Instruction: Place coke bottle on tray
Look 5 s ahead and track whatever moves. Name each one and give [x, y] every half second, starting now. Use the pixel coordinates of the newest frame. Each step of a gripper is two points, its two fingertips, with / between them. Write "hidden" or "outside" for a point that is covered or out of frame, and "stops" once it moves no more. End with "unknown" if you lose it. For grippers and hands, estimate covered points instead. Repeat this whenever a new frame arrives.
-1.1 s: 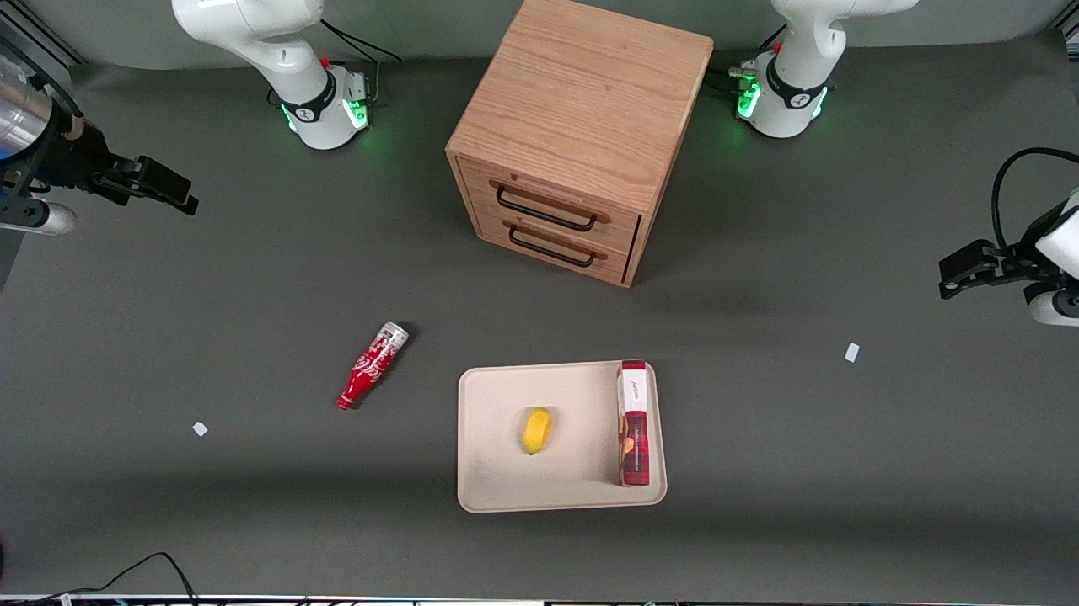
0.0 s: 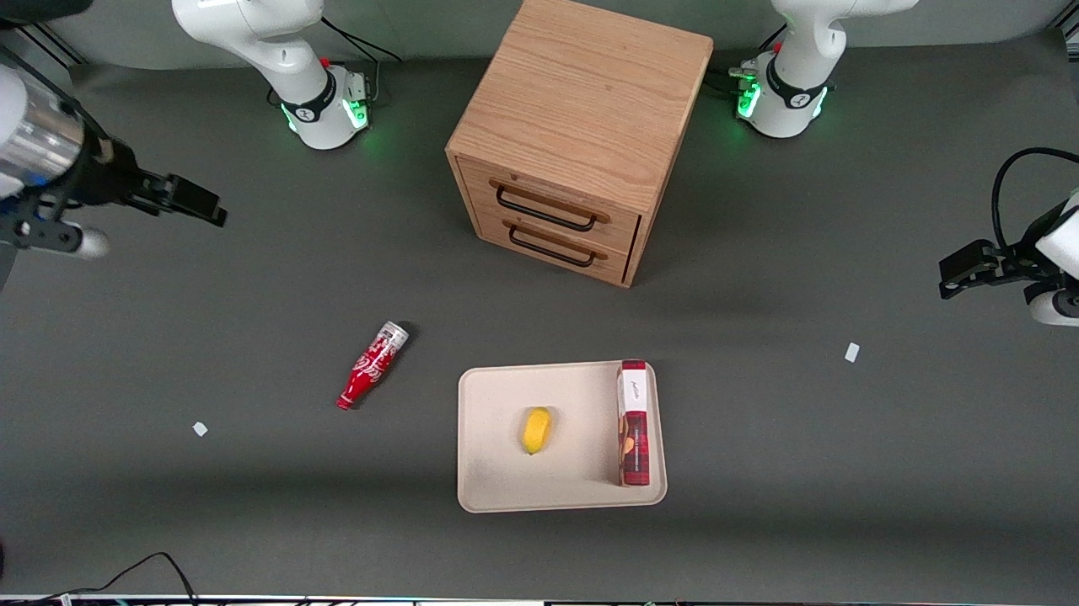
red coke bottle: [374, 364] [374, 364] [374, 364] [375, 364] [376, 367] [344, 368] [346, 381] [415, 417] [463, 436] [477, 436] [494, 437]
gripper: [166, 211]/[225, 221] [320, 306]/[365, 331] [353, 349]/[391, 375] [365, 349]/[399, 373] [373, 355]/[393, 369] [350, 359]/[374, 371] [310, 357]/[341, 364] [412, 412]/[440, 415] [460, 425]/[484, 429] [470, 426]/[494, 431] [460, 426]/[500, 434]

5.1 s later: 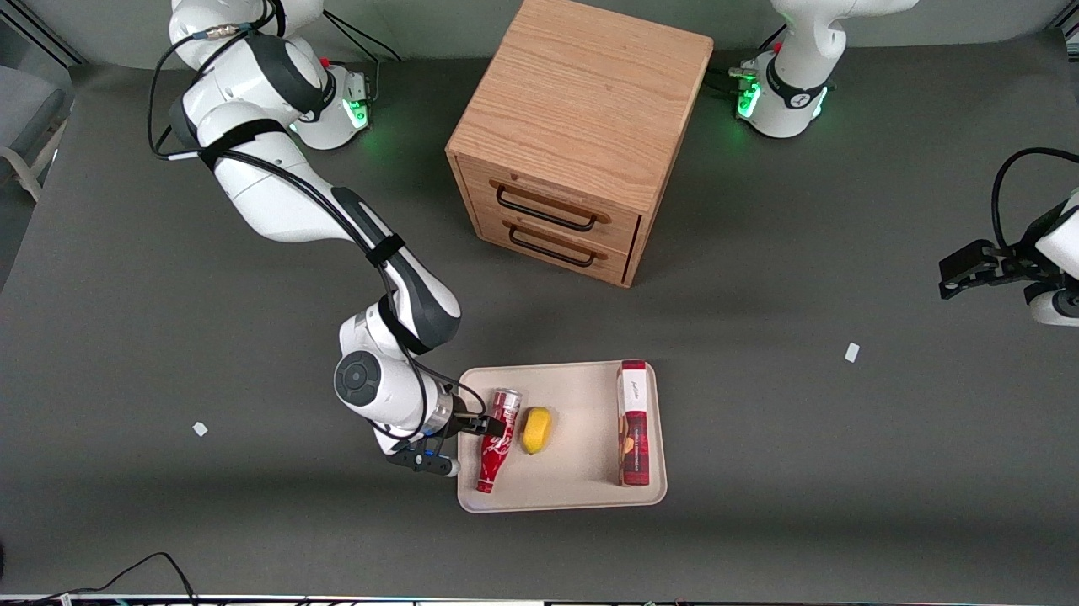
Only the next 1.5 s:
gripper: [459, 426]/[500, 434] [447, 431]/[491, 438] [312, 351]/[371, 362] [148, 242]/[211, 262]

